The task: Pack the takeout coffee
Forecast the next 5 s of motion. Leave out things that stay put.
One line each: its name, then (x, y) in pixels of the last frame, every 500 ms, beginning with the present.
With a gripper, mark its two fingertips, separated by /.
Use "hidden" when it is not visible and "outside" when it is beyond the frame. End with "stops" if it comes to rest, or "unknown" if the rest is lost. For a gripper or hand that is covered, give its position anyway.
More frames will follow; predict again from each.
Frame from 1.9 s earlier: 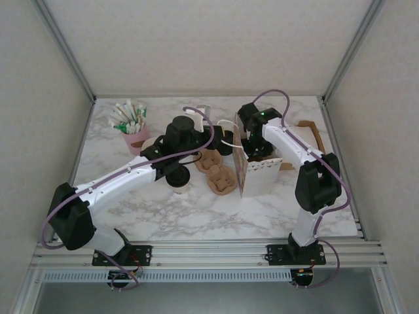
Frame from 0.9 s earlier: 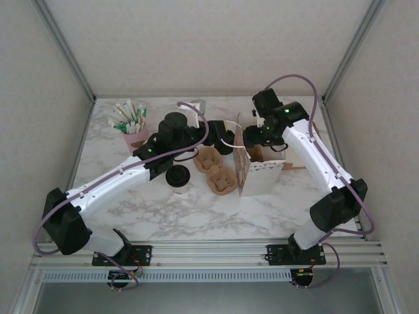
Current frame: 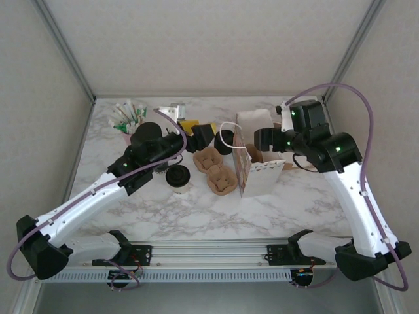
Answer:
robot's left gripper: (198, 122)/(213, 124) (188, 135)/(206, 139) (184, 138)/(203, 142) (185, 137)/(204, 140) (175, 134)/(197, 135) (167, 136)/(189, 136) (159, 138)/(181, 135) (147, 150)/(166, 145) (139, 153)/(158, 147) (140, 156)/(158, 150) (143, 158)/(162, 151)
robot's right gripper: (259, 137)/(283, 135) (262, 152)/(288, 149) (267, 149)/(293, 150) (271, 147)/(298, 150) (270, 151)/(297, 151) (259, 156)/(283, 152) (241, 162)/(262, 153) (213, 170)/(234, 155) (199, 164)/(222, 152) (191, 164)/(214, 153) (187, 168)/(207, 155)

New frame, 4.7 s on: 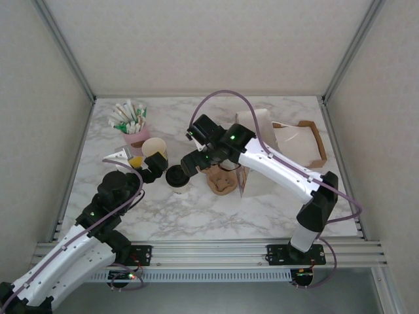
robot's left gripper: (140, 157)/(159, 151) (137, 160)/(154, 151) (129, 166)/(144, 157) stops
robot's right gripper: (189, 167)/(212, 155) (182, 168)/(203, 155) (173, 169)/(193, 155) (173, 175)/(192, 160) (171, 179)/(189, 163) (171, 179)/(187, 164) stops

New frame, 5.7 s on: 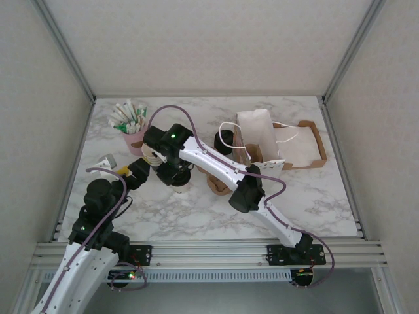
white coffee cup with black lid: (179, 179) (179, 179) (179, 179) (180, 174) (182, 167) (191, 160) (211, 151) (250, 143) (263, 131) (264, 136) (262, 145)
robot's left gripper: (128, 166)/(143, 157) (128, 166)/(143, 157) (128, 166)/(143, 157) (127, 166)/(142, 157) (126, 162)/(142, 153) (130, 149)/(146, 142) (156, 136)/(171, 131) (185, 125)/(201, 125) (214, 122)/(228, 124) (218, 128)/(227, 130) (219, 129)/(228, 131)
robot's right gripper: (171, 179)/(185, 166) (171, 180)/(185, 167) (171, 180)/(184, 168) (170, 176)/(184, 164) (175, 166)/(191, 153) (188, 161)/(205, 147) (210, 155)/(229, 141) (248, 146)/(270, 136) (259, 131)/(282, 126) (255, 134)/(277, 130) (253, 141)/(275, 137)

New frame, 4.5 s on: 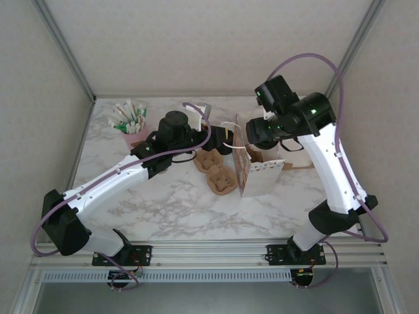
white coffee cup with black lid: (264, 136) (262, 145) (261, 146) (260, 147) (261, 147) (263, 149) (262, 153) (261, 158) (260, 160) stops
robot's left gripper: (218, 128)/(227, 130) (219, 129)/(228, 131) (219, 129)/(228, 131) (220, 130)/(227, 131) (226, 135)/(228, 135) (227, 135)/(228, 135) (227, 135)/(228, 135) (226, 134)/(227, 135) (224, 133)/(228, 134) (220, 131)/(230, 133) (213, 131)/(231, 135)
robot's right gripper: (255, 134)/(277, 130) (253, 141)/(275, 137) (249, 146)/(269, 142) (250, 146)/(271, 142) (251, 145)/(272, 142) (254, 148)/(275, 145) (253, 154)/(272, 150) (253, 161)/(272, 158) (251, 163)/(270, 159) (249, 162)/(268, 159) (247, 162)/(265, 159)

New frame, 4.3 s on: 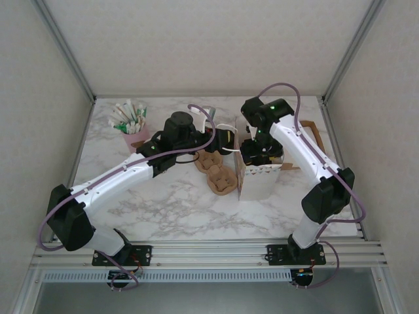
robot's left gripper: (222, 132)/(229, 134) (217, 131)/(230, 133) (213, 133)/(231, 136) stops

